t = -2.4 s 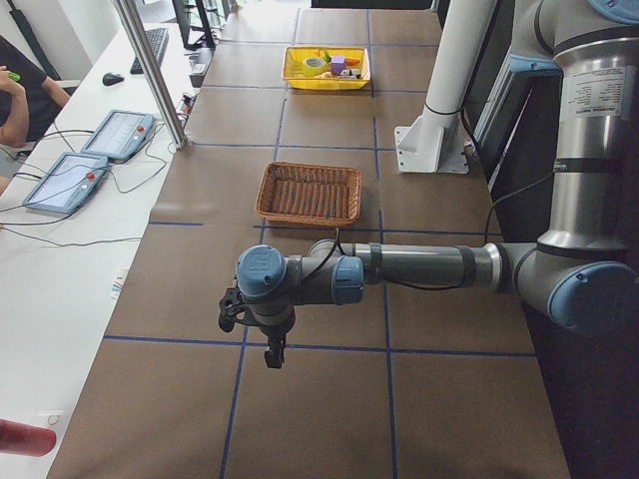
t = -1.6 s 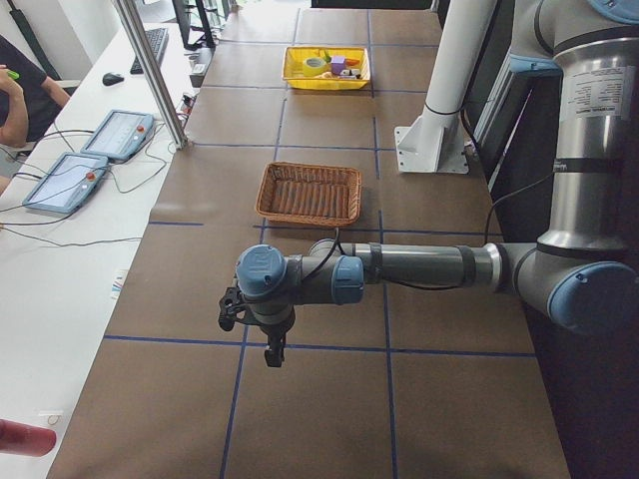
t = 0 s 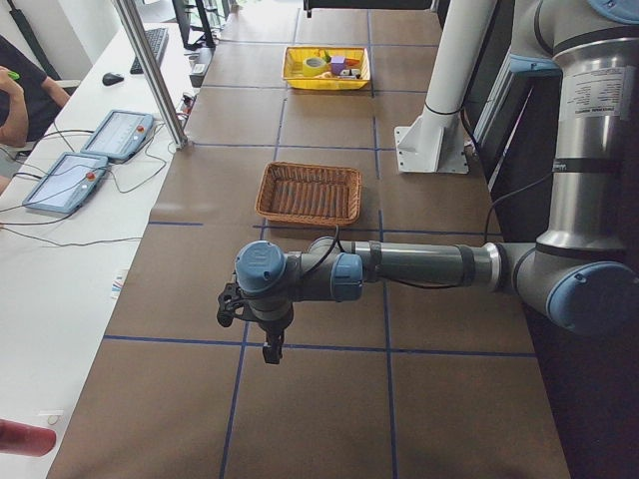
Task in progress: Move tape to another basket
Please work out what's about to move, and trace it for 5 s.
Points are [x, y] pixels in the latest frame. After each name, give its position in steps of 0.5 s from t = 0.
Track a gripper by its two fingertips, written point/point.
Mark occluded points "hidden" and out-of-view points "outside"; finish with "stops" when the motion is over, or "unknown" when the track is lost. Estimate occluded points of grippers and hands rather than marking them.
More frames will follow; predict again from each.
yellow tape roll: [315, 67] [315, 67] [315, 67] [315, 67] [315, 67] [314, 67] [313, 66] [307, 57] [296, 51] [295, 54] [304, 66]
robot's left gripper: [279, 355]/[286, 318] [279, 355]/[286, 318] [278, 354]/[285, 318] [279, 355]/[286, 319] [279, 356]/[286, 319] [279, 356]/[286, 319] [280, 356]/[286, 319] [278, 355]/[285, 318] [271, 342]/[281, 307] [267, 301]/[278, 269] [285, 237]/[287, 208]
robot's right gripper: [308, 19]/[304, 12] [305, 40]/[303, 32] [309, 55]/[306, 47] [313, 63]/[310, 54] [314, 66]/[311, 57] [313, 67]/[311, 58] [312, 65]/[311, 63] [306, 55]/[306, 54] [295, 46]/[296, 45] [293, 58]/[295, 58] [306, 72]/[308, 72]

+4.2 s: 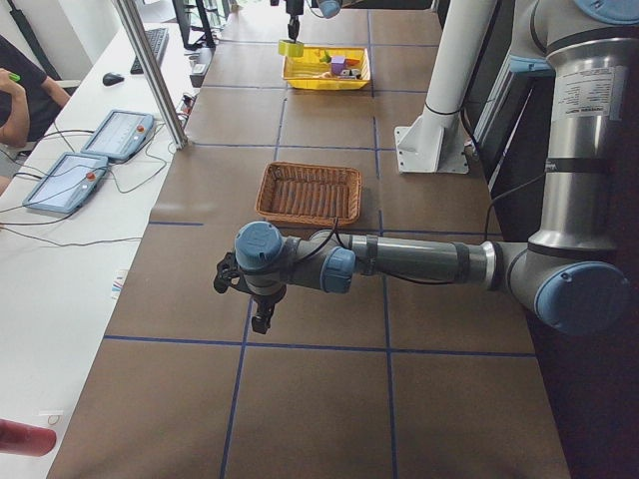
yellow tape roll: [291, 48] [299, 60] [311, 67] [329, 62] [347, 57] [362, 53] [370, 56] [376, 58] stops
robot's left gripper: [267, 326]/[279, 292] [274, 275]/[281, 245] [298, 202]/[295, 174] [319, 145]/[310, 118] [337, 108]/[325, 82] [354, 70]/[338, 48] [367, 65]/[350, 45] [371, 63]/[354, 45] stops
robot's right gripper: [292, 50]/[293, 49] [298, 64]/[299, 65] [316, 77]/[318, 78] [333, 73]/[334, 75] [347, 67]/[348, 70] [364, 65]/[365, 69] [372, 68]/[373, 72] [377, 72]/[378, 76] stops

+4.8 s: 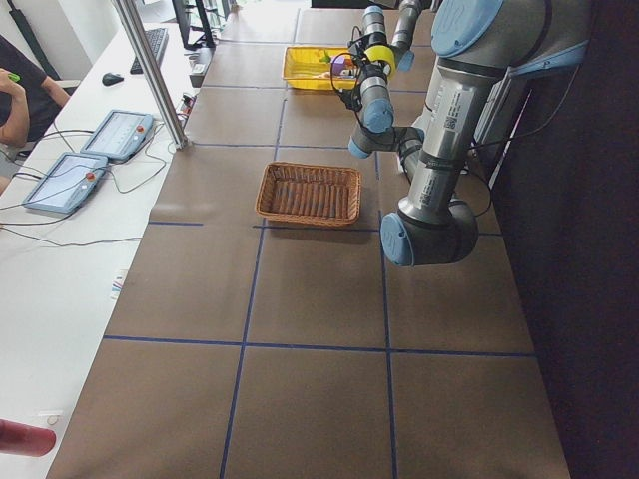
yellow tape roll: [378, 61] [379, 61] [380, 61] [380, 61] [370, 67] [359, 74] hidden hidden hidden [310, 177] [313, 189]
robot's left gripper: [375, 61]/[358, 43] [375, 60]/[359, 44] [375, 58]/[362, 45] [371, 52]/[367, 48] [369, 51]/[365, 48] [350, 64]/[347, 60] [330, 90]/[327, 85] [322, 116]/[319, 111] [315, 145]/[314, 140] [311, 169]/[311, 165] [314, 185]/[315, 181]
robot's right gripper: [380, 75]/[381, 79] [380, 74]/[381, 79] [380, 73]/[382, 80] [377, 66]/[382, 84] [376, 65]/[381, 84] [372, 63]/[377, 83] [350, 65]/[353, 83] [323, 68]/[326, 76] [306, 72]/[309, 70] [296, 60]/[296, 53] [294, 48]/[293, 40]

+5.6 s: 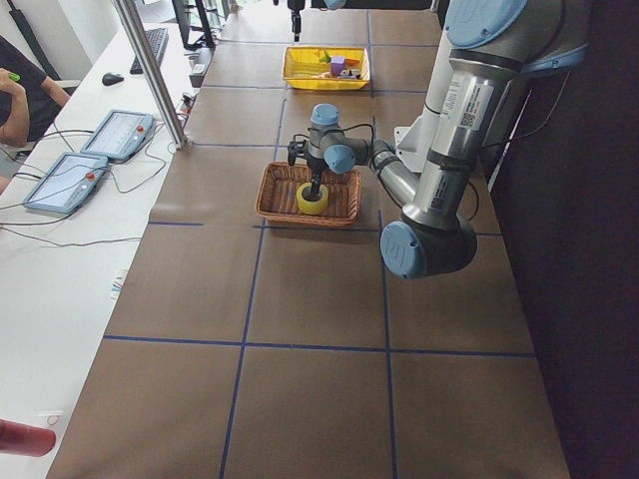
robot's left gripper: [314, 195]/[316, 181] [307, 193]/[313, 176] [286, 216]/[295, 194] [266, 267]/[277, 240] [257, 306]/[269, 275] [264, 336]/[274, 302] [267, 353]/[274, 317] stops
robot's right gripper: [296, 42]/[293, 34] [299, 36]/[295, 27] [307, 24]/[302, 15] [319, 13]/[316, 5] [323, 7]/[321, 1] stops

